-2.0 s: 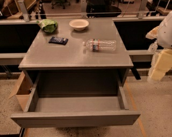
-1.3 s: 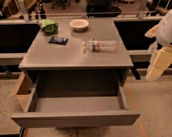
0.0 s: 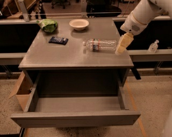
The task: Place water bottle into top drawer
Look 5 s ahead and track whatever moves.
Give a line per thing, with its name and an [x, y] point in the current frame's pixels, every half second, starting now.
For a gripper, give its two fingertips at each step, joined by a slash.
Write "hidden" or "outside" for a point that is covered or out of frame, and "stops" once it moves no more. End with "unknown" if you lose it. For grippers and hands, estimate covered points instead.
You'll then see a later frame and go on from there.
clear plastic water bottle: [100, 45] [100, 45] [100, 45] [100, 45] [99, 44] [100, 41] [100, 40] [98, 41] [92, 47] [89, 64] [87, 68]
robot gripper: [117, 54]/[118, 46] [110, 53]/[112, 45] [106, 51]/[107, 43] [103, 50]/[104, 42] [102, 48]/[103, 40] [103, 46]/[102, 38] [103, 45]/[102, 37] [102, 46]/[101, 37] [97, 53]/[96, 43] [93, 69]/[92, 58] [91, 73]/[90, 62]

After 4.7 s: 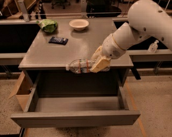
clear plastic water bottle: [88, 66] [86, 69] [83, 75] [82, 83] [83, 89] [84, 91] [83, 91] [82, 91] [82, 91] [84, 93] [85, 96]
robot gripper: [92, 71]/[92, 60] [90, 74]/[90, 63] [87, 80]/[87, 69] [85, 88]/[85, 77] [86, 95]/[87, 83] [86, 96]/[88, 85] [85, 96]/[87, 86] [84, 96]/[86, 86] [84, 96]/[86, 86] [84, 98]/[88, 80] [87, 99]/[95, 75]

